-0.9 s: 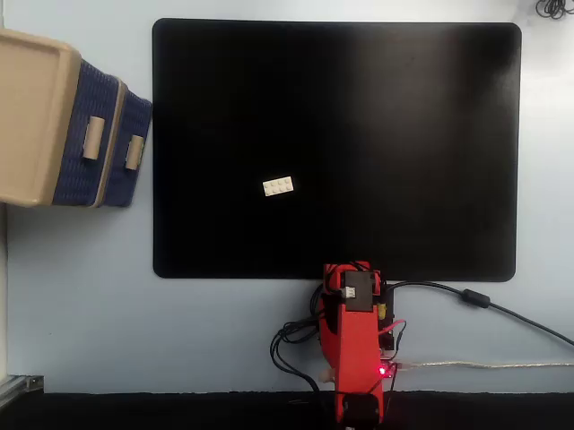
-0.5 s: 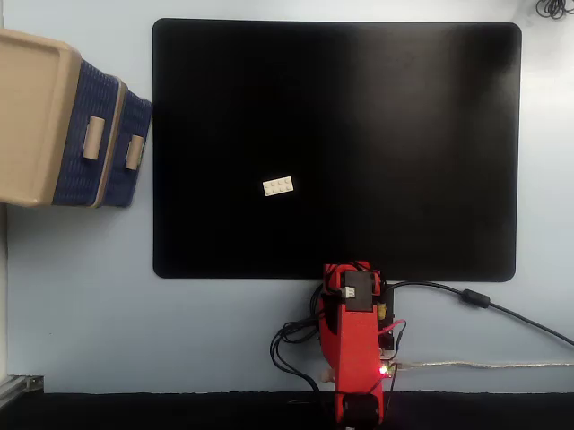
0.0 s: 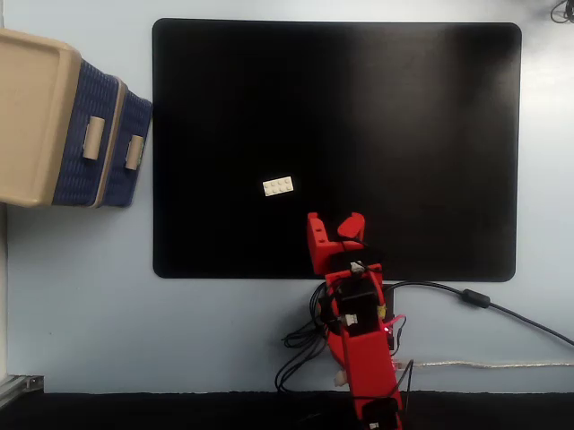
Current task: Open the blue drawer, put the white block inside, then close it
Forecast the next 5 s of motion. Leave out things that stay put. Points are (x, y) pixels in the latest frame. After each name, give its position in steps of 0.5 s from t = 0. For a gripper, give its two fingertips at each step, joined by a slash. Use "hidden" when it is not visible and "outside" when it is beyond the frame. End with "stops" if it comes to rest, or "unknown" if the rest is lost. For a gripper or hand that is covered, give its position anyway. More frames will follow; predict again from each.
blue drawer with beige handle: (96, 142) (96, 142) (96, 142) (96, 142) (118, 147) (141, 153) (154, 156) stops
red gripper: (312, 214)/(357, 215) (251, 194)/(286, 195) (190, 175)/(215, 174) (129, 155)/(143, 154) (155, 163)/(166, 163) (181, 171)/(189, 172) (212, 179)/(219, 182) (250, 184)/(263, 187) (273, 182)/(300, 172) (273, 190)/(293, 181) (259, 183)/(271, 179)

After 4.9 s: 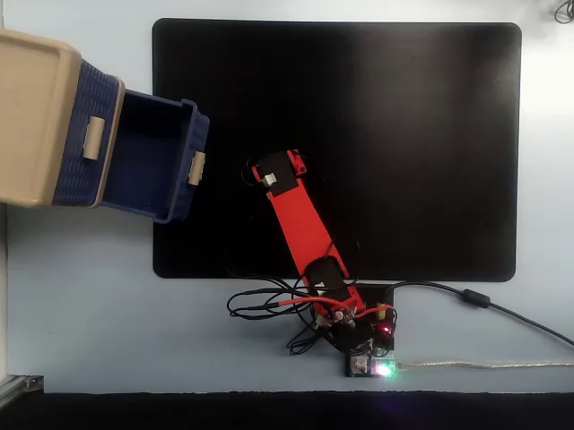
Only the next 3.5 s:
blue drawer with beige handle: (154, 156) (154, 156) (154, 156) (150, 155) (126, 149) (102, 143) (92, 140) (92, 140)
white block: hidden (207, 159) (190, 150) (177, 142) hidden hidden hidden hidden
red gripper: (273, 190)/(286, 184) (205, 153)/(213, 161) (200, 156)/(213, 162) (190, 157)/(207, 162) (160, 155)/(179, 161) (130, 154)/(152, 160) (227, 133)/(263, 136) (313, 236)/(340, 234)

